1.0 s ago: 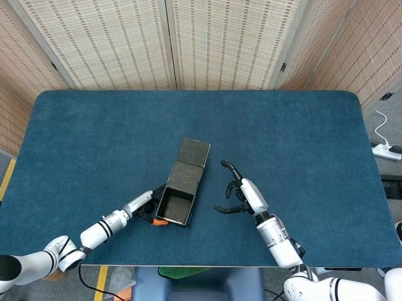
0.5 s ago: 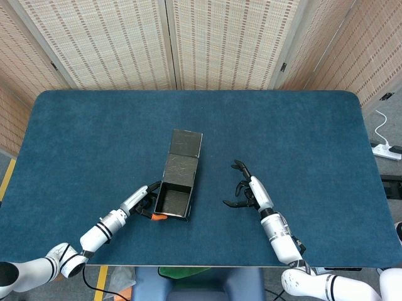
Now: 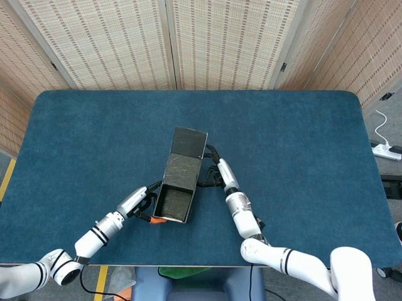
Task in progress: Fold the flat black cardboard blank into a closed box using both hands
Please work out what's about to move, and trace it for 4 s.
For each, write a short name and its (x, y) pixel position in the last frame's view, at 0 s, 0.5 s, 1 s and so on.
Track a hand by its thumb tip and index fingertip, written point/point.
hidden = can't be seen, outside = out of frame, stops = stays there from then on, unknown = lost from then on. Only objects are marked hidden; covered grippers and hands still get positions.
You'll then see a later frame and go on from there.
black cardboard box: (180, 176) (174, 193) (169, 203) (167, 202) (168, 199) (168, 196) (167, 194) (170, 196) (170, 196)
left robot hand: (166, 220)/(163, 182) (164, 217)/(162, 180) (159, 214)/(159, 178) (156, 213)/(157, 175) (149, 212)/(153, 174) (137, 209)/(144, 171) (128, 205)/(134, 166) (117, 199)/(120, 160) (86, 200)/(82, 161)
right robot hand: (197, 184)/(204, 155) (186, 184)/(178, 153) (173, 205)/(168, 164) (172, 210)/(163, 171) (174, 209)/(162, 176) (176, 209)/(165, 187) (175, 208)/(168, 194) (181, 200)/(171, 183) (244, 199)/(236, 167)

